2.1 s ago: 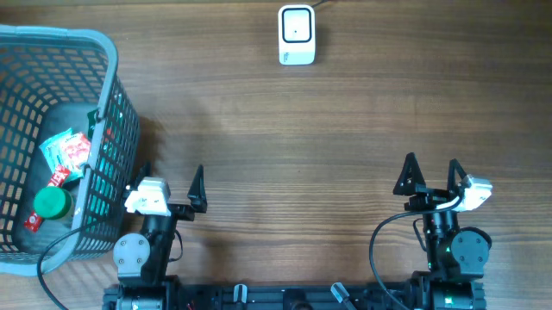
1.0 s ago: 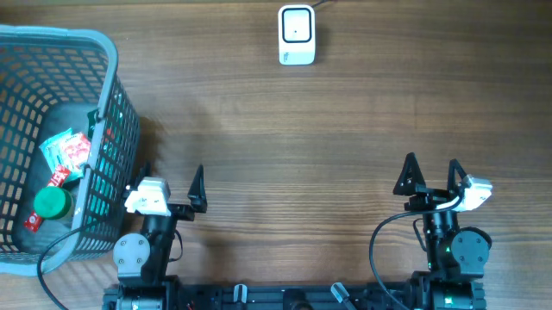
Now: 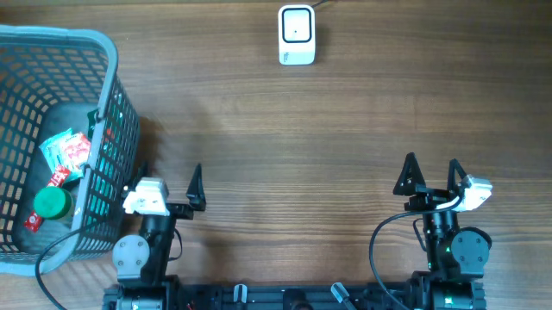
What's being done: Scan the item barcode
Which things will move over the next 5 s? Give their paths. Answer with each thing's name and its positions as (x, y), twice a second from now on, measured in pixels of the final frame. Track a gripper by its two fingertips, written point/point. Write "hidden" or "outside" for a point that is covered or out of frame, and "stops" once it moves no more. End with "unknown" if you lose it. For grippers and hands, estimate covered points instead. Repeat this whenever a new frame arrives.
green-lidded jar: (54, 204) hidden hidden (54, 204) (54, 204) (54, 204) (54, 204) (54, 204) (30, 183) (28, 73) (226, 105)
robot's left gripper: (147, 162)/(194, 165) (161, 157)/(208, 171) (135, 106)/(187, 109) (7, 113)/(50, 68) outside/(8, 123) outside/(36, 177) (39, 222)/(68, 185) (56, 218)/(72, 196) (21, 196)/(37, 175) (10, 74)/(33, 52) (203, 101)/(232, 98)

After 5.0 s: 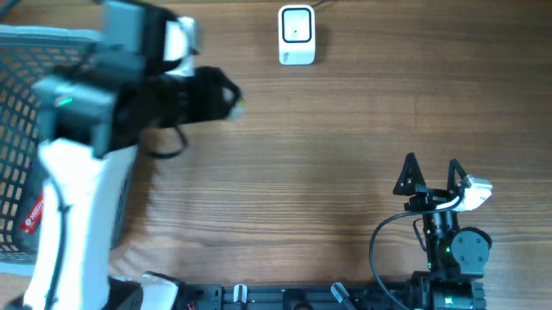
green-lidded jar: (226, 105) (316, 135) (359, 147) (364, 147) stops
robot's left gripper: (203, 101)/(232, 98) (305, 126)/(330, 129) (352, 140)/(378, 149) (342, 132)/(380, 149) (245, 85)/(297, 87) (82, 79)/(142, 51) outside (67, 176)/(76, 136) (84, 162)/(92, 130) (84, 156)/(88, 139) (91, 149)/(91, 148)

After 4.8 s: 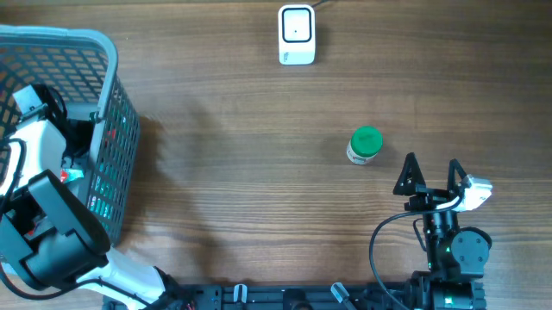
small red and white packet: hidden hidden (133, 107) hidden hidden hidden hidden hidden (300, 152) stops
robot's left gripper: (90, 159)/(93, 143) (72, 138)/(72, 138) (144, 118)/(145, 118) (273, 148)/(274, 148) (277, 155)/(277, 155) (278, 151)/(279, 150) (308, 153)/(322, 146) (242, 112)/(284, 89) (16, 152)/(20, 95) (73, 182)/(70, 140) (79, 183)/(76, 160)

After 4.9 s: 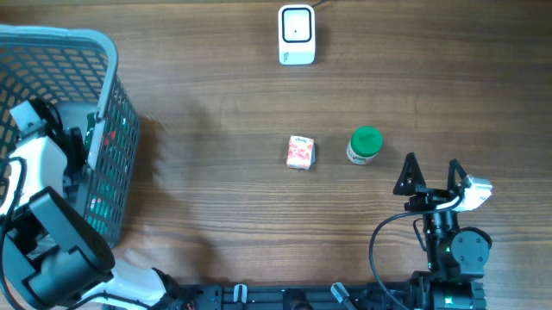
small red and white packet: (300, 152) (300, 152) (300, 152) (300, 152) (300, 152) (313, 161) (324, 169) (329, 173) stops
light teal wipes packet: hidden (45, 119) (28, 111) (67, 98) (197, 119) (276, 148) (304, 156) (308, 159) stops
robot's left gripper: (80, 189)/(74, 151) (82, 162)/(82, 162) (43, 136)/(43, 136) (79, 116)/(79, 116) (209, 147)/(209, 147) (264, 158)/(264, 158) (295, 178)/(315, 172) (245, 140)/(292, 130) (49, 80)/(98, 38) (3, 122)/(24, 71) (54, 132)/(86, 97)

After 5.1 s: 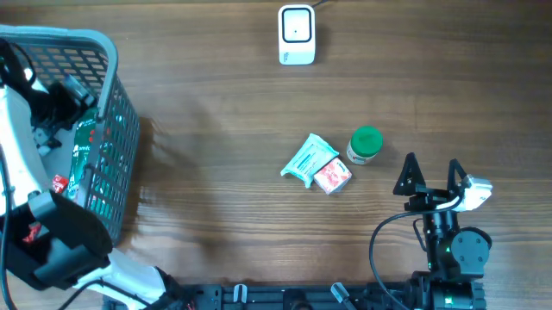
green 3M gloves package: (91, 171) (89, 170) (82, 160) (74, 151) (59, 129) (57, 110) (106, 137) (182, 150) (233, 154) (239, 162) (237, 168)
robot's left gripper: (63, 141)/(97, 110) (82, 160)/(119, 138) (104, 171)/(114, 165) (73, 131)/(73, 131) (35, 103)/(35, 103) outside (85, 110)/(85, 110) (178, 129)/(178, 130) (236, 136)/(236, 136) (246, 141)/(246, 141) (191, 99)/(243, 96)

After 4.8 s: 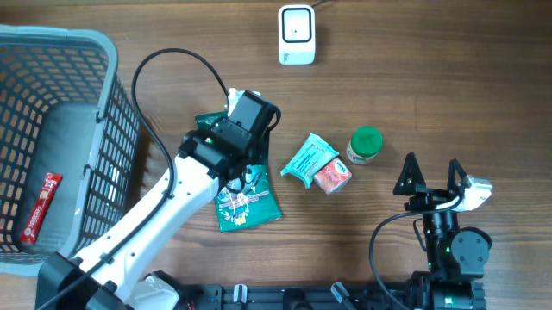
red stick sachet: (41, 208) (41, 208) (41, 208) (41, 208) (41, 208) hidden hidden (37, 198) (34, 176) (51, 162) (61, 167)
robot's left gripper: (245, 138)/(248, 139) (46, 66)/(99, 29) (25, 150)/(35, 97) (41, 207)/(31, 163) (38, 225)/(28, 191) (36, 233)/(30, 203) (37, 231)/(34, 215) (32, 224)/(32, 224) (43, 155)/(43, 155) (8, 149)/(8, 146) (38, 154)/(36, 106)

